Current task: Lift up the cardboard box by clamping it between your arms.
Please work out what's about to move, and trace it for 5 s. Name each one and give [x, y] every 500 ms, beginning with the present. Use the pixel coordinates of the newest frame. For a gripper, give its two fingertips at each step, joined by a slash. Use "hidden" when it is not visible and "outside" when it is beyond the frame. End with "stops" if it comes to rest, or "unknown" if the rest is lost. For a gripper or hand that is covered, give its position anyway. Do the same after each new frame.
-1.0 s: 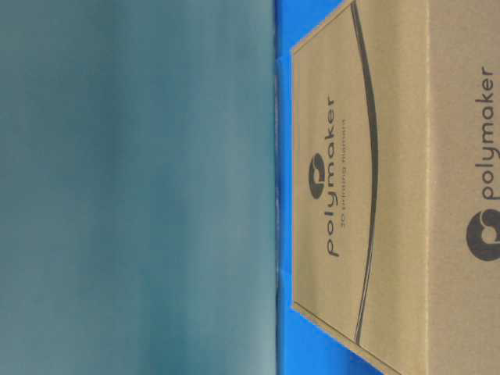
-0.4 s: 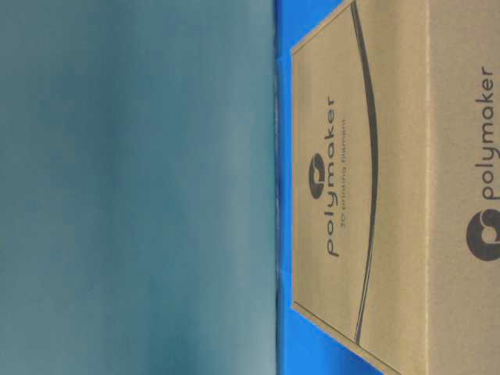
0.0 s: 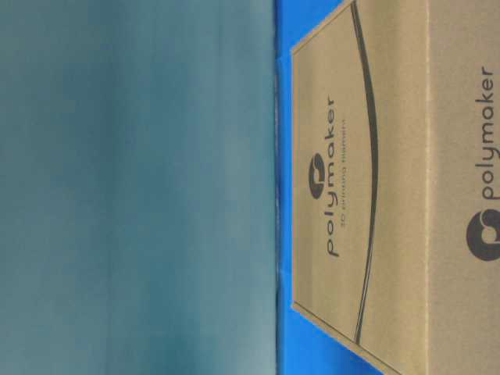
brown Polymaker cardboard box: [409, 184] [409, 184] [409, 184] [409, 182] [377, 180] [297, 184] [101, 180] hidden hidden [16, 178] [63, 178]
left gripper: outside outside outside [379, 340]/[400, 362] [349, 335]/[368, 356] [274, 341]/[287, 364] outside outside outside outside outside
right gripper: outside outside outside outside [351, 23]/[368, 3] [271, 27]/[285, 5] outside outside outside outside outside

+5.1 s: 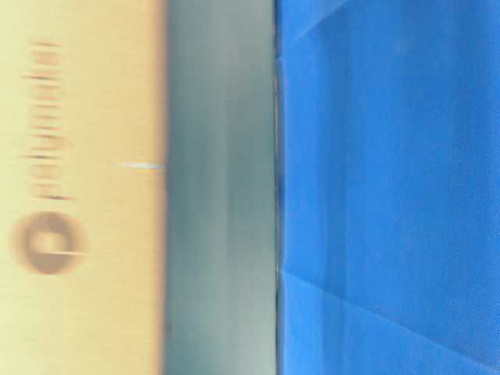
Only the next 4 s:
brown Polymaker cardboard box: [77, 178] [244, 182] [385, 186] [412, 187] [411, 188] stops
left gripper: outside outside [347, 349]/[365, 369] [376, 342]/[397, 363] [378, 344]/[398, 365] outside outside outside outside
right gripper: outside outside [351, 24]/[369, 3] [383, 25]/[402, 5] [383, 25]/[402, 5] outside outside outside outside

